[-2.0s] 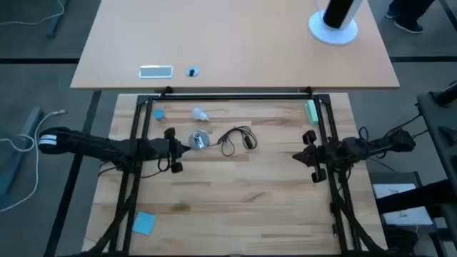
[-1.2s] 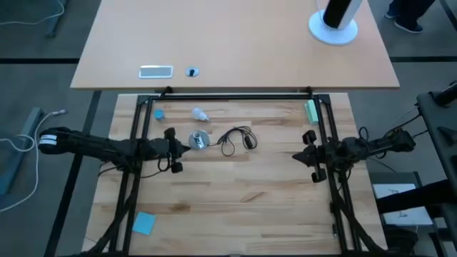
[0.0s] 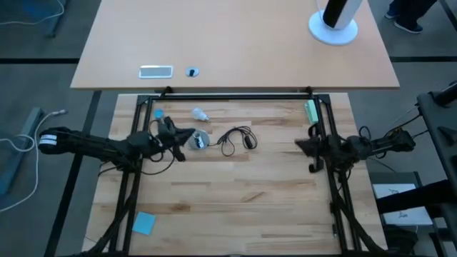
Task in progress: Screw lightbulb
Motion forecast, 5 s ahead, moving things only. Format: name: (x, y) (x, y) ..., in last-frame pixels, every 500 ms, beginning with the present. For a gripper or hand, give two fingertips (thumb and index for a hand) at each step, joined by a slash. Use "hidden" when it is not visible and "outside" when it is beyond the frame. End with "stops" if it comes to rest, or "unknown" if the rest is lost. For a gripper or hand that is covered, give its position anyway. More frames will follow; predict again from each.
robot's left gripper: (196, 129)/(196, 129) (191, 122)/(191, 122) (194, 106)/(194, 106) (197, 97)/(198, 102) (195, 103)/(194, 110) (201, 105)/(199, 111) stops
robot's right gripper: (294, 141)/(294, 141) (293, 132)/(293, 132) (285, 129)/(285, 129) (284, 131)/(284, 131) stops

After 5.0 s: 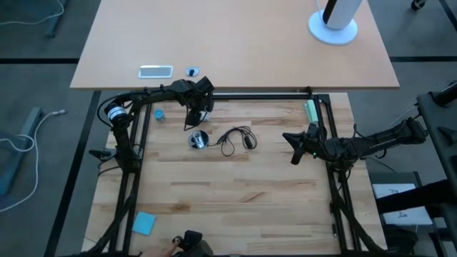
white lightbulb: (200, 114) (200, 114) (200, 114) hidden hidden hidden hidden hidden (214, 131) stops
human hand: (174, 256)/(179, 241) (175, 256)/(180, 241) (178, 256)/(184, 243) (179, 256)/(186, 242) (179, 256)/(186, 242) (171, 256)/(176, 246) (167, 256)/(172, 246) (164, 256)/(170, 251) outside outside outside
robot's left gripper: (200, 107)/(199, 114) (201, 108)/(199, 115) (205, 111)/(203, 117) (204, 112)/(200, 119) (205, 114)/(201, 121) (199, 118)/(197, 124) (198, 103)/(197, 109) (196, 111)/(194, 114) (200, 123)/(200, 123) (210, 125)/(209, 128) (207, 121)/(204, 128)

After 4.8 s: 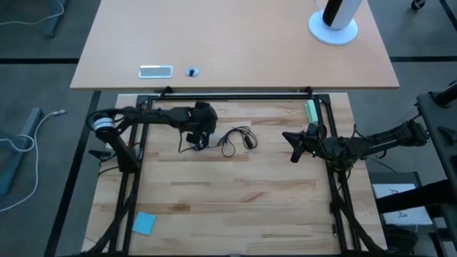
white lightbulb: (212, 133) (215, 131) (216, 131) hidden (223, 146) (223, 150) (223, 150) (223, 150) (227, 143) (228, 132) (222, 130)
round metal lamp socket: (199, 141) (202, 141) (202, 141) (202, 141) (207, 151) (210, 158) stops
coiled black power cord: (237, 140) (240, 139) (240, 139) (240, 139) (243, 144) (246, 146) stops
robot's left gripper: (204, 119)/(202, 125) (209, 123)/(207, 129) (208, 119)/(207, 122) (222, 113)/(222, 116) (218, 129)/(218, 131) (213, 135)/(212, 137) (215, 139)/(212, 145) (218, 141)/(215, 147) (220, 136)/(219, 140) (226, 126)/(225, 130) (216, 133)/(216, 138)

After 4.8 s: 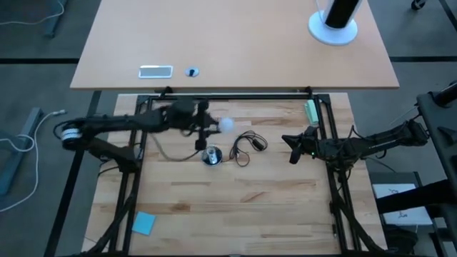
white lightbulb: (225, 126) (218, 137) (212, 148) (220, 156) (226, 153) (223, 156) (221, 158) (219, 158) (216, 155) (213, 152) (218, 145)
robot's left gripper: (222, 126)/(222, 131) (209, 136)/(210, 140) (212, 146)/(212, 151) (223, 155)/(222, 160) (228, 152)/(228, 158) (226, 154)/(226, 160) (225, 157)/(225, 162) (225, 161)/(223, 170) (225, 160)/(224, 167) (220, 152)/(220, 157) (211, 143)/(213, 151)
robot's right gripper: (282, 137)/(282, 137) (282, 136)/(282, 136) (278, 137)/(278, 137) (264, 145)/(264, 145) (236, 157)/(237, 151) (222, 163)/(224, 150) (219, 164)/(221, 152) (219, 163)/(220, 154) (217, 167)/(218, 158) (217, 161)/(218, 153) (214, 156)/(215, 153)

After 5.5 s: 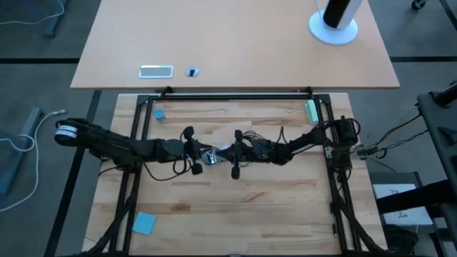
white lightbulb: (224, 150) (226, 151) (226, 151) hidden hidden hidden hidden hidden (230, 139) (229, 140) hidden
robot's left gripper: (212, 147)/(212, 147) (213, 152)/(213, 155) (220, 148)/(222, 153) (221, 148)/(224, 155) (223, 148)/(229, 158) (226, 149)/(232, 160) (221, 143)/(226, 153) (219, 143)/(225, 152) (222, 145)/(223, 148) (224, 143)/(225, 144) (216, 131)/(222, 137)
robot's right gripper: (215, 154)/(215, 153) (233, 151)/(233, 151) (240, 148)/(241, 145) (250, 149)/(253, 144) (264, 148)/(267, 142) stops

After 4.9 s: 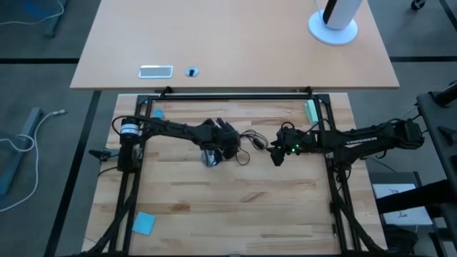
white lightbulb: hidden hidden hidden (246, 130) (235, 146) (226, 146) (226, 146) (224, 146) (228, 138) (233, 137) (222, 142)
robot's left gripper: (219, 133)/(224, 138) (215, 134)/(221, 141) (222, 133)/(224, 136) (238, 132)/(240, 136) (235, 143)/(235, 149) (227, 142)/(228, 147) (227, 144)/(228, 149) (227, 144)/(228, 152) (220, 140)/(221, 151) (196, 125)/(198, 129) (196, 127)/(196, 128)
robot's right gripper: (266, 150)/(270, 144) (266, 150)/(270, 145) (266, 150)/(270, 145) (259, 149)/(261, 143) (246, 158)/(247, 151) (225, 155)/(227, 144) (219, 154)/(224, 137) (217, 149)/(219, 141) (220, 143)/(222, 136) (231, 139)/(232, 133) (210, 150)/(211, 145)

